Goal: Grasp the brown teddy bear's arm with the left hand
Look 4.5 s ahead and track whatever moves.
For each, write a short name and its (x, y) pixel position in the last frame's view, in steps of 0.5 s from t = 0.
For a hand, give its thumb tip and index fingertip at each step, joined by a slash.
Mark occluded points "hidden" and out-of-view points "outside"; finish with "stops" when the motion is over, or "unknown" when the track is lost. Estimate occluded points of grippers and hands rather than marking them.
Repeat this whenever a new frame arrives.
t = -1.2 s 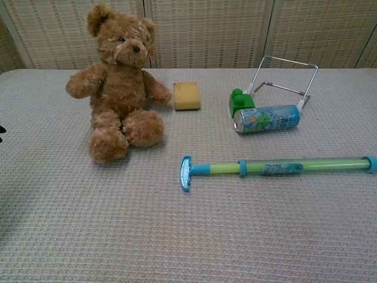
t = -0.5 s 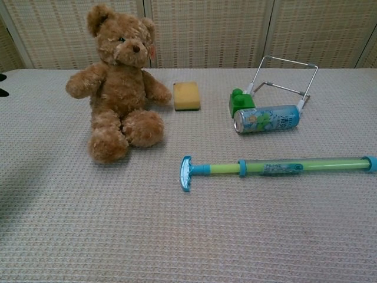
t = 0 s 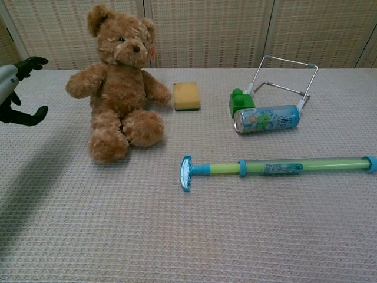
left robot hand: (45, 108)/(47, 61) (80, 110)/(78, 67) (89, 105)/(82, 64) (96, 96)/(85, 61) (94, 88)/(85, 60) (96, 90)/(89, 65) (97, 93)/(93, 71) (98, 93)/(94, 72) (99, 95)/(95, 74) (101, 101)/(98, 78)

